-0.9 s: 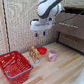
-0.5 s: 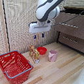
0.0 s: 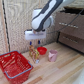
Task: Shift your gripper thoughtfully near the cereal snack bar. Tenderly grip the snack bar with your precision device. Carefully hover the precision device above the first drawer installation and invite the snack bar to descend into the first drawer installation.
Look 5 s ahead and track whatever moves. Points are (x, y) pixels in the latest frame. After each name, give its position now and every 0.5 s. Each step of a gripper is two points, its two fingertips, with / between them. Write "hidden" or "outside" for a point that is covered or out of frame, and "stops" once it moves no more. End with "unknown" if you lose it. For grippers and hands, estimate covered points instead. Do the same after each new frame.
yellow cereal snack box: (34, 54) (34, 54) (34, 54) (34, 54) (35, 52) (36, 44) (37, 35) (38, 24) (44, 13) (54, 2) (62, 0)
gripper: (39, 43)/(32, 44) (39, 49)/(31, 50) (38, 53)/(31, 54) (37, 54)/(33, 54) (37, 52)/(35, 52) (38, 45)/(36, 45) (39, 35)/(37, 36) (39, 23)/(37, 24) (45, 13)/(42, 13) (56, 0)/(53, 0) outside

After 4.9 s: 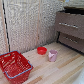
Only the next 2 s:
yellow cereal snack box: (62, 0) hidden hidden (79, 2) (78, 4)
gripper: outside outside outside outside (80, 5)/(75, 6)

